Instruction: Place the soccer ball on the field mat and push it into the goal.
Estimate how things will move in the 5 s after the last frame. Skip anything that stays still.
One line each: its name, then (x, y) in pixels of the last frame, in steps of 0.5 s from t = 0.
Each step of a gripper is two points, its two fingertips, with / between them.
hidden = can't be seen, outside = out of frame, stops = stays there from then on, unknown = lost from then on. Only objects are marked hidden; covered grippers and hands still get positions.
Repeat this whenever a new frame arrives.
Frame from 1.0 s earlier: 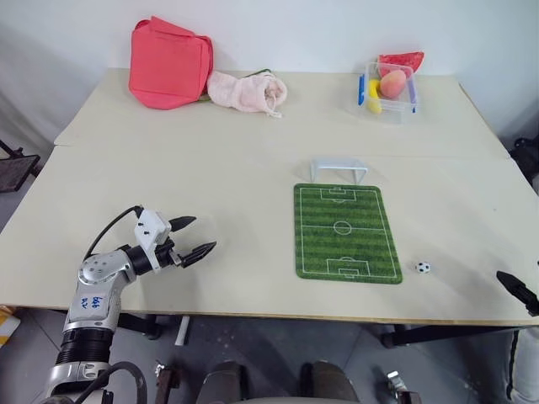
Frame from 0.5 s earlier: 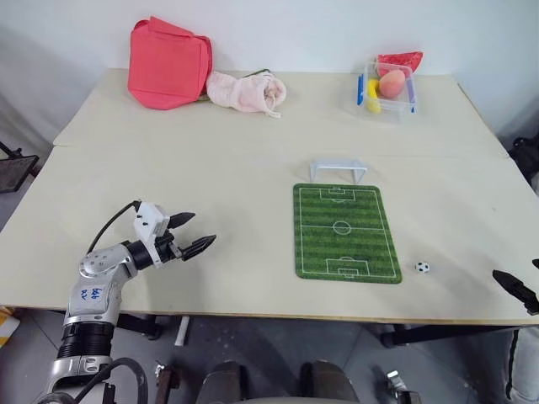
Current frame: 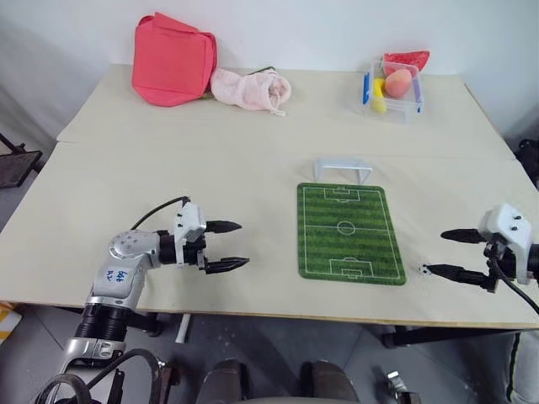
small black and white soccer ball: (424, 268) (422, 266) (419, 263) (412, 243) (346, 257) (348, 262) (348, 262) (348, 262) (348, 262) (348, 225) (348, 188)
left gripper: (242, 226)/(250, 260) (250, 230)/(255, 266) (250, 231)/(256, 268) (254, 229)/(260, 266) (269, 230)/(274, 268) (269, 234)/(273, 273) (268, 232)/(273, 271) (269, 230)/(273, 268) (270, 227)/(275, 265) (263, 211)/(272, 247) (256, 195)/(269, 229)
right gripper: (440, 235)/(425, 267) (425, 246)/(419, 276) (415, 250)/(413, 270) (405, 237)/(403, 249) (340, 251)/(340, 265) (341, 255)/(341, 269) (339, 252)/(338, 275) (334, 242)/(335, 266) (345, 269)/(345, 273) (371, 242)/(366, 250) (396, 214)/(387, 228)

